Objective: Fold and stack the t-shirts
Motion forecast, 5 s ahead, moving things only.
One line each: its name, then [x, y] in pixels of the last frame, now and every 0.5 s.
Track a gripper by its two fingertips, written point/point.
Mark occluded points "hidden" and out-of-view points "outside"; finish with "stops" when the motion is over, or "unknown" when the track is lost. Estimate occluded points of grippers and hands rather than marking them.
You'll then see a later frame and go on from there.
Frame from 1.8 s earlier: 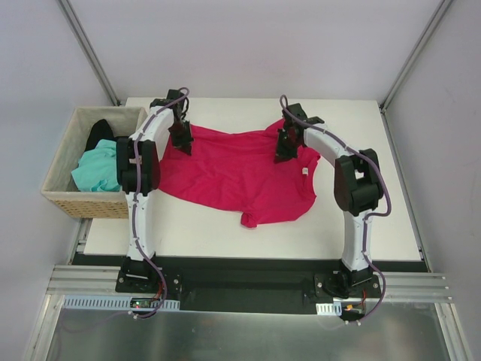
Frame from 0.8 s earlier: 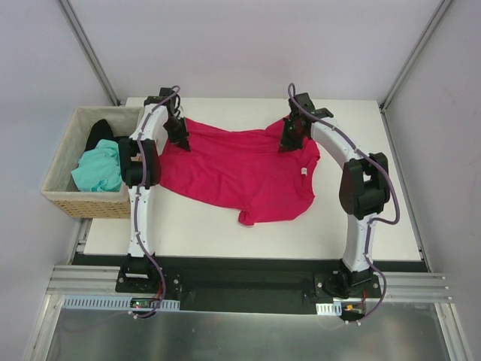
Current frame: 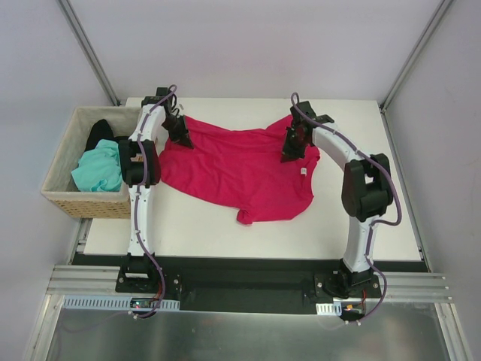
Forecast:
red t-shirt: [240, 168] [240, 168] [240, 168] [240, 168] [240, 168] [240, 168] [243, 165] [250, 158] stops
robot's left gripper: [193, 147]/[194, 147] [193, 147]/[194, 147] [195, 144]/[196, 143] [196, 136]/[198, 135] [191, 113]/[193, 112] [187, 122]/[189, 121] [182, 118]/[185, 117] [181, 124]/[184, 123] [181, 129]/[184, 128] [183, 127]/[185, 127] [182, 137]/[184, 137]
robot's right gripper: [282, 161]/[282, 161] [286, 160]/[286, 160] [290, 162]/[290, 162] [291, 153]/[291, 153] [288, 155]/[288, 155] [289, 159]/[289, 159] [295, 153]/[295, 153] [299, 138]/[301, 140] [306, 133]/[307, 134] [288, 180]/[290, 181] [293, 176]/[295, 178]

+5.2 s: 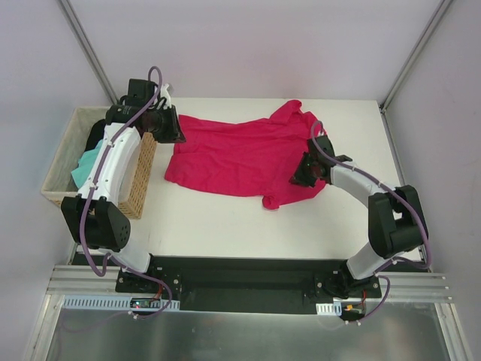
robot's left gripper: [183, 140]/[185, 139] [184, 139]/[186, 139] [186, 140]/[188, 140] [185, 146]/[187, 146] [182, 149]/[184, 149] stops
robot's right gripper: [290, 181]/[292, 182] [282, 194]/[284, 194] [281, 203]/[283, 204] [274, 208]/[275, 208] [264, 193]/[265, 193] [269, 191]/[270, 191] [279, 181]/[280, 182] [278, 185]/[284, 187] [277, 196]/[282, 198] [265, 199]/[271, 200] [262, 192]/[263, 193]

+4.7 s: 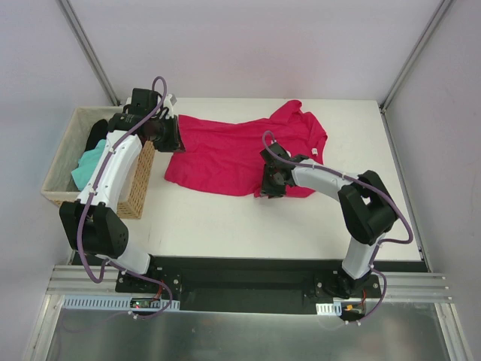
robot's left gripper: [183, 149]/[185, 149] [180, 150]/[183, 149] [181, 149]/[183, 149] [183, 146]/[185, 146] [184, 145]/[186, 145] [184, 149]/[187, 148] [184, 150]/[186, 150] [184, 150]/[186, 150] [184, 144]/[187, 144] [186, 143]/[188, 143] [186, 140]/[188, 140]
robot's right gripper: [262, 195]/[269, 196] [262, 190]/[262, 190] [269, 186]/[269, 186] [269, 186]/[269, 186] [269, 182]/[269, 182] [271, 182]/[278, 181] [279, 190]/[286, 189] [275, 193]/[279, 193] [273, 195]/[278, 195] [276, 194]/[276, 194] [282, 187]/[282, 187]

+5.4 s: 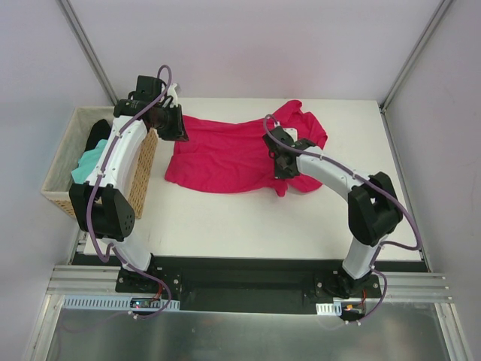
robot's right gripper: [285, 176]/[285, 176] [282, 166]/[282, 166] [288, 161]/[294, 160] [289, 169]/[294, 168] [270, 188]/[275, 187] [263, 196]/[271, 195] [265, 201]/[272, 201] [265, 199]/[271, 198] [266, 192]/[272, 192] [266, 186]/[273, 186] [273, 181]/[273, 181]

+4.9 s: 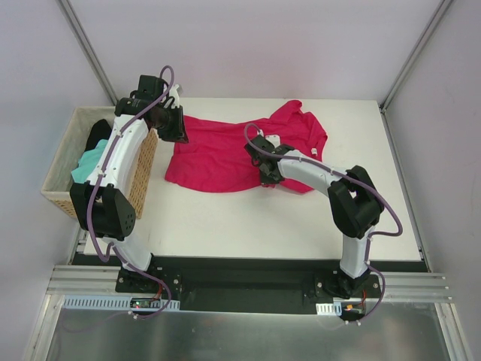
robot's right gripper: [272, 182]/[272, 182] [283, 161]/[283, 161] [274, 166]/[274, 166] [275, 158]/[283, 156] [275, 162]/[281, 161] [273, 175]/[276, 174] [270, 178]/[274, 178] [273, 176]/[277, 176] [275, 177]/[279, 177] [274, 171]/[278, 171] [272, 167]/[276, 167]

